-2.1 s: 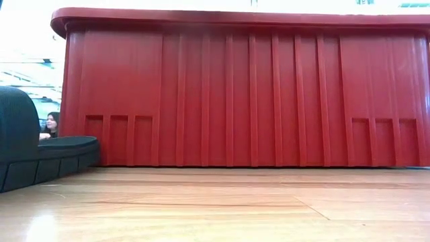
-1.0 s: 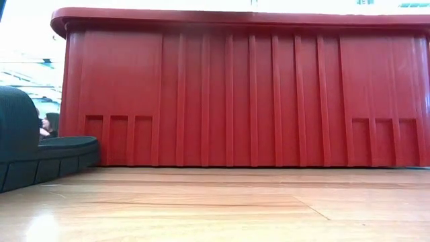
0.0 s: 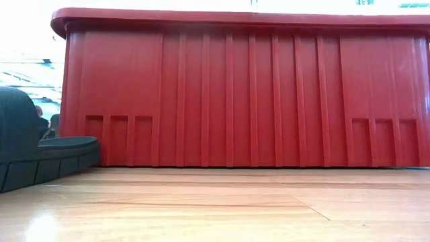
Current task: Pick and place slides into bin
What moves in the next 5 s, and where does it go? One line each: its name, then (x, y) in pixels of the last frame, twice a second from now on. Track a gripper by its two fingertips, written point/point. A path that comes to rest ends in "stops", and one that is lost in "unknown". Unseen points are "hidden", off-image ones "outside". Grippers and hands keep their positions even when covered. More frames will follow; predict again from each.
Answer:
right gripper: outside (290, 7)/(301, 7) (306, 35)/(318, 35) (322, 60)/(335, 60) (320, 72)/(339, 72) (325, 61)/(347, 61) (310, 24)/(320, 24) (324, 16)/(332, 16) (345, 15)/(355, 15) (367, 15)/(378, 15) (375, 15)/(387, 15)

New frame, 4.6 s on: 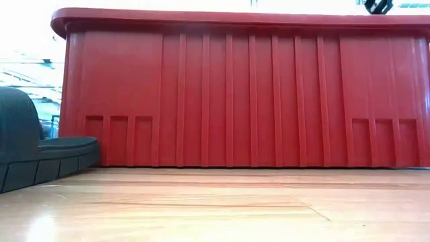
dark slide with textured strap: (34, 145) (34, 145) (34, 145) (34, 145) (34, 145) (32, 144) (24, 138) hidden hidden hidden hidden
right gripper: (372, 15)/(383, 15) (375, 15)/(387, 15) (379, 16)/(392, 16) (383, 16)/(396, 16) (383, 16)/(396, 16) (382, 16)/(395, 16) (381, 16)/(395, 16) (380, 16)/(393, 16) stops

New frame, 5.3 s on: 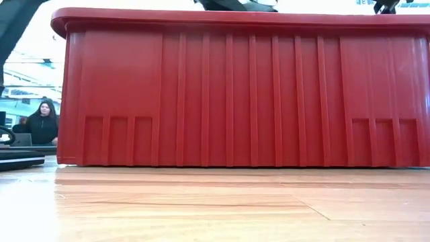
left gripper: outside (252, 57)/(265, 57) (231, 61)/(244, 61) (209, 65)/(222, 65) (204, 71)/(220, 71) (201, 72)/(226, 72) (198, 74)/(232, 74) (208, 55)/(237, 55) outside outside outside
right gripper: (379, 20)/(392, 20) (335, 40)/(354, 40) (302, 47)/(322, 47) (277, 51)/(298, 51) (273, 54)/(293, 54) (276, 57)/(294, 57) (279, 61)/(296, 61) (277, 61)/(292, 61) (281, 50)/(294, 50) (285, 52)/(298, 52) (302, 62)/(315, 62)

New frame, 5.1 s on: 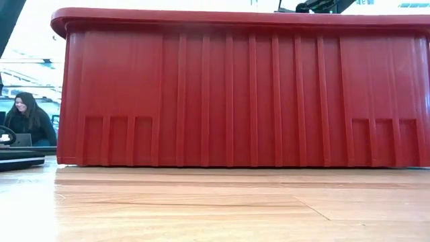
right gripper: (306, 64)/(319, 64) (310, 69)/(325, 69) (314, 75)/(330, 75) (314, 77)/(335, 77) (320, 59)/(344, 59) outside outside outside outside outside (366, 15)/(375, 15)

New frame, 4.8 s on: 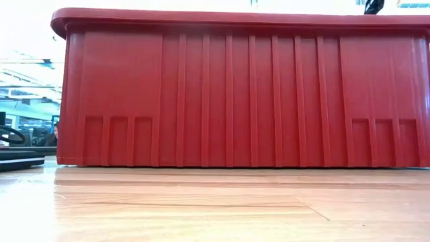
flat black sandal: (16, 160) (16, 160) (16, 160) (16, 160) (16, 160) (16, 160) (24, 130) (45, 56) (57, 11) hidden hidden

